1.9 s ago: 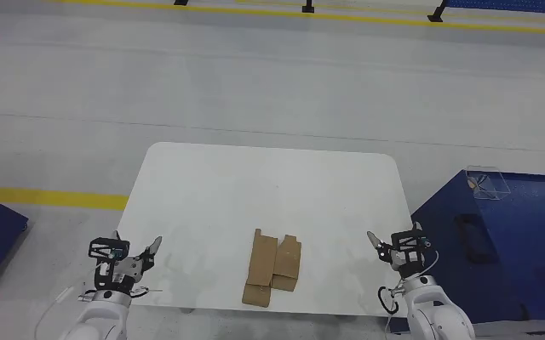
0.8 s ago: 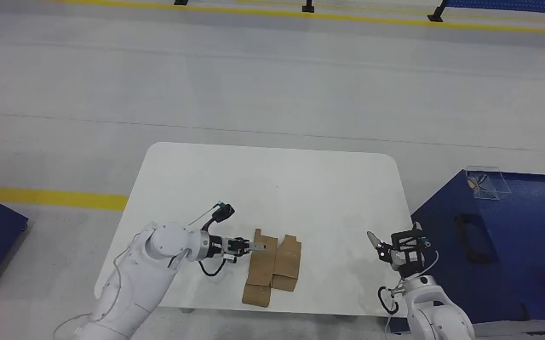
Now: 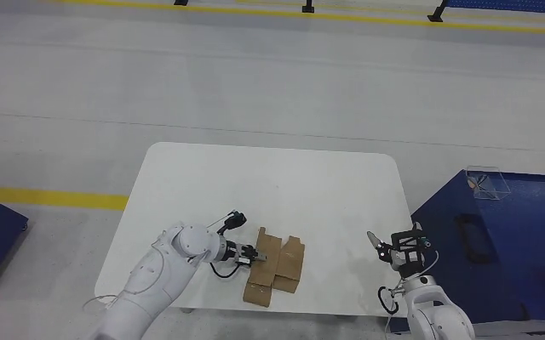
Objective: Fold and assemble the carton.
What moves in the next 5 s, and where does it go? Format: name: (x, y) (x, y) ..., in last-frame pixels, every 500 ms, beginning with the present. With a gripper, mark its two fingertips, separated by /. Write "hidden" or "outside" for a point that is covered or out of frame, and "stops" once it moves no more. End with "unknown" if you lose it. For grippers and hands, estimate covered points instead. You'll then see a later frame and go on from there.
brown cardboard carton: (274, 267) (278, 246) (289, 246) (295, 253) (296, 251) (302, 250) (304, 249) (304, 248) (297, 243) (291, 235) (312, 228)
robot's left gripper: (257, 259)/(267, 257) (273, 239)/(273, 238) (280, 242)/(281, 242) (283, 249)/(283, 249) (280, 246)/(280, 246) (244, 229)/(254, 223) (222, 229)/(237, 216) stops
robot's right gripper: (365, 233)/(416, 225) (365, 234)/(415, 225) (343, 246)/(352, 237) (321, 254)/(310, 250) (314, 249)/(313, 249) (321, 244)/(320, 244) (321, 244)/(320, 244) (321, 244)/(320, 244) (315, 244)/(314, 244) (326, 229)/(325, 229) (330, 223)/(329, 223)

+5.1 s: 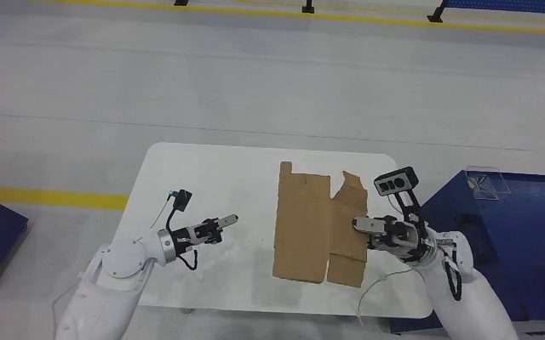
brown cardboard carton: (318, 226) (329, 199) (357, 195) (378, 203) (374, 206) (398, 192) (358, 214) (320, 243) (347, 235) (323, 231) (315, 228)
robot's right gripper: (353, 222)/(351, 222) (367, 196)/(367, 197) (319, 201)/(319, 201) (396, 218)/(395, 218) (398, 219)/(397, 219) (447, 209)/(447, 208) (420, 213)/(421, 212) (331, 265)/(332, 265) (395, 275)/(396, 273) (339, 243)/(338, 242) (345, 240)/(344, 240)

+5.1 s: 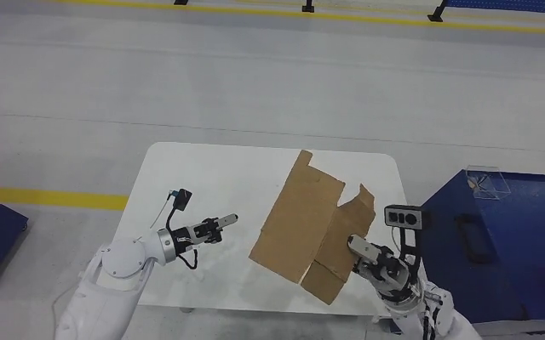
brown cardboard carton: (314, 227) (314, 194) (325, 203) (310, 216) (291, 228) (267, 254) (259, 249) (266, 218) (279, 204) (282, 212) (278, 225)
robot's left gripper: (222, 229)/(237, 216) (222, 229)/(237, 216) (222, 229)/(237, 216) (222, 229)/(237, 216) (223, 224)/(210, 195) (247, 259)/(240, 231) (252, 247)/(252, 247) (246, 196)/(245, 195) (271, 201)/(270, 201) (270, 202)/(269, 201) (211, 192)/(185, 170)
robot's right gripper: (349, 238)/(348, 238) (342, 200)/(341, 200) (327, 199)/(327, 200) (336, 218)/(335, 219) (317, 227)/(316, 228) (287, 251)/(286, 251) (282, 250)/(281, 251) (331, 247)/(298, 233) (305, 253)/(288, 228) (285, 234)/(284, 233) (283, 238)/(283, 238)

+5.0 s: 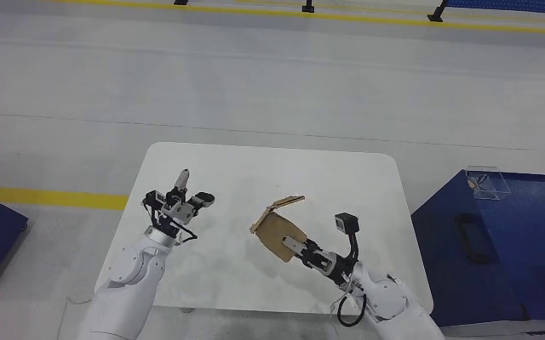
brown cardboard carton: (278, 225) (252, 263) (253, 269) (258, 270) (272, 252) (262, 265) (254, 261) (252, 249) (262, 242) (272, 235) (269, 231)
robot's left gripper: (211, 192)/(185, 170) (238, 194)/(210, 176) (263, 234)/(258, 208) (262, 238)/(256, 211) (213, 227)/(247, 238) (221, 241)/(254, 255) (245, 252)/(246, 252) (251, 234)/(251, 233) (276, 244)/(276, 244) (281, 246)/(282, 246) (280, 241)/(280, 241)
robot's right gripper: (283, 238)/(283, 238) (273, 276)/(273, 276) (272, 287)/(272, 287) (274, 282)/(274, 282) (288, 263)/(288, 263) (277, 280)/(277, 279) (279, 274)/(279, 274) (317, 246)/(313, 230) (330, 221)/(335, 211) (321, 226)/(334, 218) (305, 236)/(326, 224)

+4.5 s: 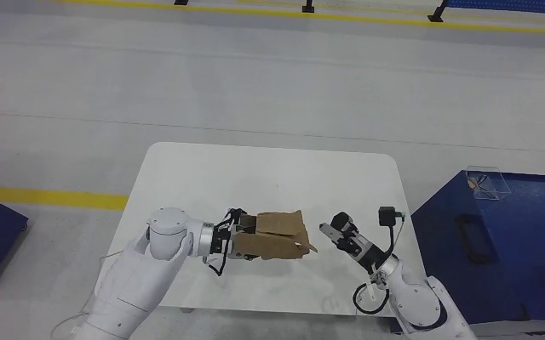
brown cardboard carton: (272, 235) (269, 231) (267, 226) (266, 225) (265, 222) (268, 225) (272, 228) stops
robot's right gripper: (321, 226)/(334, 218) (305, 236)/(326, 224) (285, 246)/(307, 233) (287, 242)/(307, 228) (287, 241)/(308, 223) (298, 233)/(318, 220) (291, 229)/(317, 217) (301, 222)/(324, 212) (299, 228)/(322, 212) (292, 229)/(313, 215) (304, 224)/(323, 212)

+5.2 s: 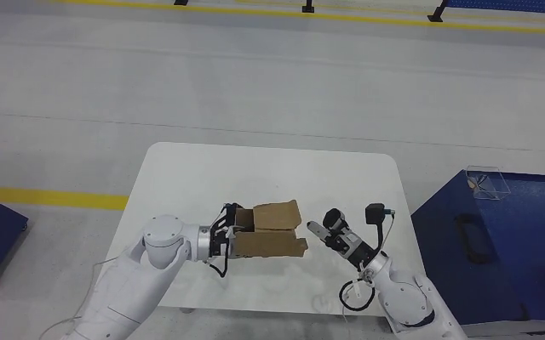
brown cardboard carton: (268, 230) (271, 235) (271, 234) (266, 227) (262, 221) (263, 222) (264, 222) (263, 221) stops
robot's left gripper: (280, 242)/(280, 241) (282, 246)/(282, 246) (283, 245)/(283, 245) (272, 225)/(272, 224) (278, 230)/(278, 230) stops
robot's right gripper: (308, 224)/(327, 213) (296, 230)/(316, 219) (283, 231)/(305, 219) (305, 222)/(323, 214) (279, 230)/(302, 220) (291, 215)/(316, 207) (290, 205)/(328, 194) (275, 219)/(313, 205) (289, 209)/(324, 200) (291, 229)/(318, 225) (296, 222)/(315, 219)

